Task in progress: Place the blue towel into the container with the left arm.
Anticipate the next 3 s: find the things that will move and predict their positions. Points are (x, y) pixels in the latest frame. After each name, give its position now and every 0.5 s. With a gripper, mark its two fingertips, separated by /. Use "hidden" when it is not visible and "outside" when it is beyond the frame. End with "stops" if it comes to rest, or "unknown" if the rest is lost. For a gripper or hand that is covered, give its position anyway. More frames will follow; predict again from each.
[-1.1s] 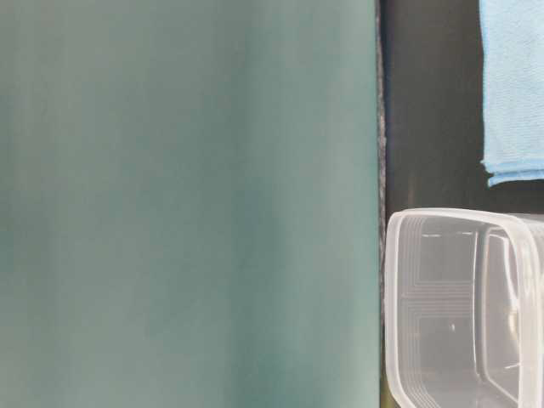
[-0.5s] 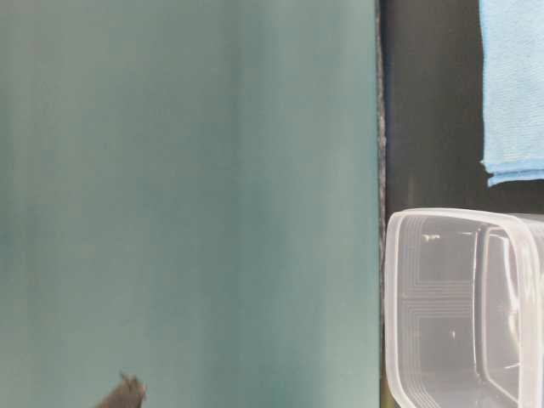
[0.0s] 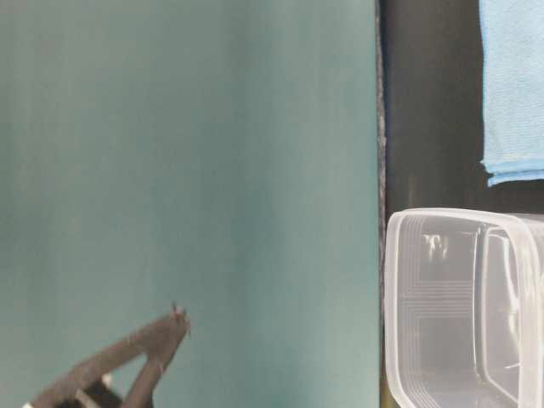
blue towel: (513, 89) (513, 89) (513, 89) (513, 89) (510, 90) (423, 96) (373, 100)
robot gripper: (185, 316)/(176, 309) (267, 182)/(261, 172) (446, 72)/(442, 58) (542, 51)/(542, 39) outside outside (348, 80)/(345, 70)

